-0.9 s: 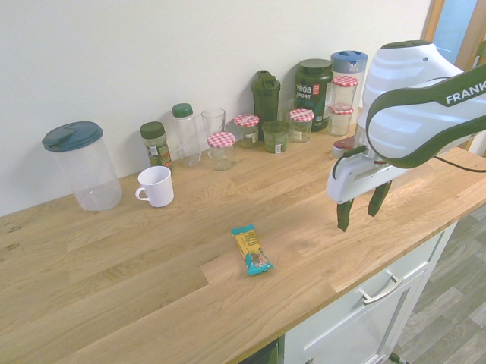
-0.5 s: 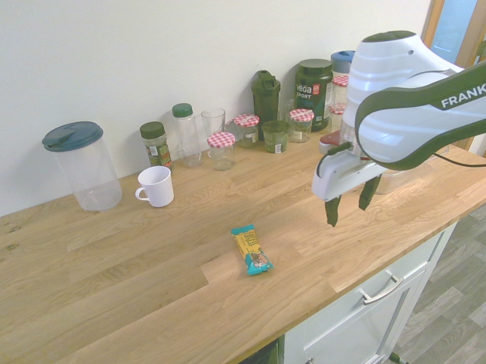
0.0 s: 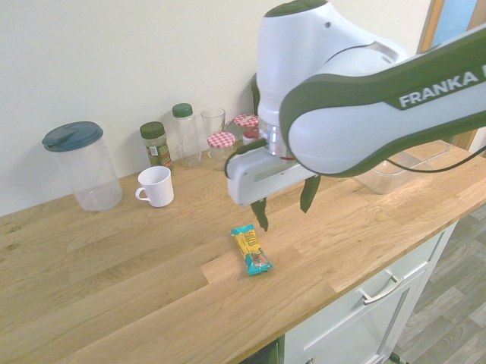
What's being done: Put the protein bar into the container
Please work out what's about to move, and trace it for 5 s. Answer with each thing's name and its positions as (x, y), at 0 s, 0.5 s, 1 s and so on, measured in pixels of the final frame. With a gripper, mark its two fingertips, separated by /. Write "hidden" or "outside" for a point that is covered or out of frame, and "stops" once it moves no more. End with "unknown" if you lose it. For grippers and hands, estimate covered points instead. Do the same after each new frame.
yellow and teal protein bar: (251, 249) (251, 249) (251, 249) (251, 249) (252, 250) (252, 250) (254, 247) (265, 220) (323, 163) (367, 150) (388, 152)
robot gripper: (266, 231)/(305, 212) (229, 239)/(272, 229) (226, 240)/(266, 231) (230, 243)/(267, 235) (233, 246)/(266, 238) (237, 246)/(261, 239) (243, 241)/(259, 237) (253, 214)/(270, 211) (310, 158)/(327, 156) (354, 146)/(371, 145) (376, 148)/(393, 147)

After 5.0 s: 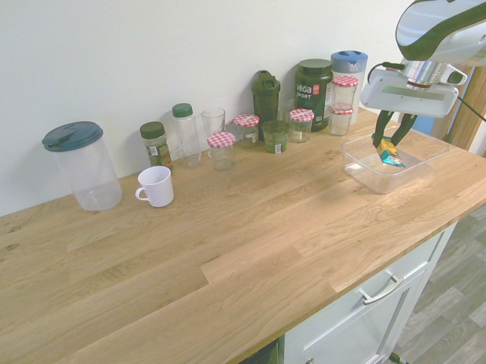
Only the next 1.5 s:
yellow and teal protein bar: (388, 152) (387, 156) (382, 166) (390, 169)
robot gripper: (376, 148)/(393, 147) (375, 151)/(393, 150) (369, 147)/(396, 150) (368, 138)/(399, 143)

